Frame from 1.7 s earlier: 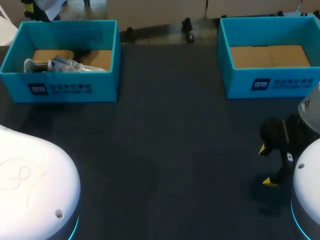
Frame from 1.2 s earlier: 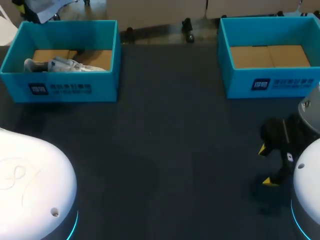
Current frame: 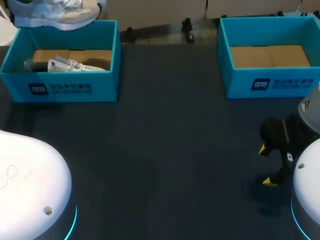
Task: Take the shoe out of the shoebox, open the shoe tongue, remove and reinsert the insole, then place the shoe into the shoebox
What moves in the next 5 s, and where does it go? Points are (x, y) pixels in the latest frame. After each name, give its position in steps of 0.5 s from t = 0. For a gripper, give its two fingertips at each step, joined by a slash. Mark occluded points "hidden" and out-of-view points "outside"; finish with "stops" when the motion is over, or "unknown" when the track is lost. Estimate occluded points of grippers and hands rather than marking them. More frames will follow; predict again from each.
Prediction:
beige and white sneaker: (55, 9) (56, 20) (56, 27) (55, 33) (56, 30) (57, 25) (57, 25) (60, 26) (63, 30) (64, 36) (66, 41)
robot's left gripper: (11, 7)/(6, 6) (16, 16)/(11, 15) (18, 25)/(13, 24) (17, 29)/(12, 28) (18, 25)/(13, 24) (19, 20)/(14, 19) (20, 19)/(15, 18) (25, 22)/(20, 21) (28, 26)/(23, 25) (28, 34)/(23, 33) (30, 39)/(26, 38)

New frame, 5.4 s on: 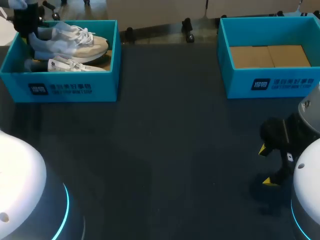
beige and white sneaker: (68, 44) (69, 47) (71, 50) (72, 53) stops
robot's left gripper: (33, 43)/(28, 43) (36, 47)/(32, 46) (38, 51)/(34, 51) (39, 54)/(35, 53) (43, 54)/(32, 52) (48, 44)/(26, 42) (39, 35)/(15, 33) (27, 39)/(3, 38) (25, 51)/(1, 49) (25, 53)/outside (35, 60)/(10, 58)

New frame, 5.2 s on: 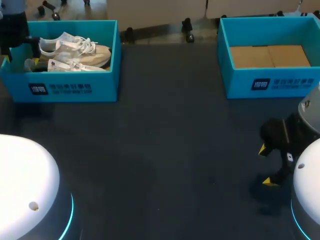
white sneaker with black logo: (65, 74) (65, 74) (65, 74) (65, 74) (65, 74) (66, 74) (65, 71) (64, 65) (61, 55) (53, 41) (48, 36)
robot's left gripper: (35, 63)/(12, 61) (37, 71)/(15, 68) (39, 75)/(20, 74) (38, 76)/(20, 75) (38, 79)/(24, 78) (31, 79)/(27, 79) (31, 76)/(26, 76) (28, 69)/(23, 69) (24, 58)/(19, 58) (13, 43)/(9, 42) (4, 33)/outside

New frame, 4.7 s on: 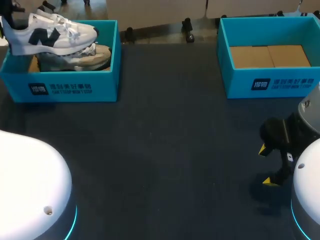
white sneaker with black logo: (49, 35) (48, 36) (45, 34) (49, 43) (62, 83) (62, 88) (95, 117) (121, 141) (131, 156) (144, 167) (158, 172)
robot's left gripper: (8, 37)/(3, 37) (3, 35)/outside (1, 37)/outside outside (10, 76)/(4, 75) (9, 79)/(2, 78) (42, 108)/(35, 107) (68, 136)/(62, 135) (71, 137)/(65, 137) (92, 156)/(86, 155) (108, 163)/(102, 162)

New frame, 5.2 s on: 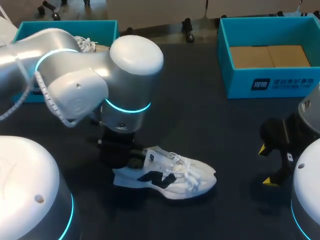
white sneaker with black logo: (163, 174) (171, 173) (178, 169) (182, 170) stops
robot's left gripper: (113, 164)/(108, 164) (124, 164)/(118, 163) (131, 161)/(126, 160) (135, 162)/(130, 161) (141, 163)/(128, 161) (152, 160)/(123, 159) (141, 149)/(109, 153) (115, 132)/(83, 142) (103, 128)/(75, 144) (95, 133)/(74, 155) (86, 133)/(75, 157)

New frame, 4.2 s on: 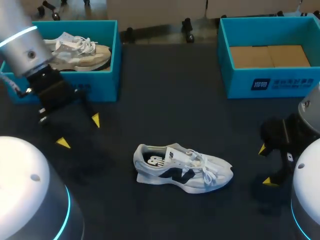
robot's left gripper: (96, 128)/(70, 147) (91, 134)/(75, 157) (86, 133)/(76, 158) (89, 142)/(79, 165) (90, 145)/(81, 167) (102, 150)/(94, 173) (115, 154)/(107, 178) (123, 153)/(118, 177) (126, 154)/(121, 177) (136, 152)/(130, 174) (142, 153)/(135, 175)

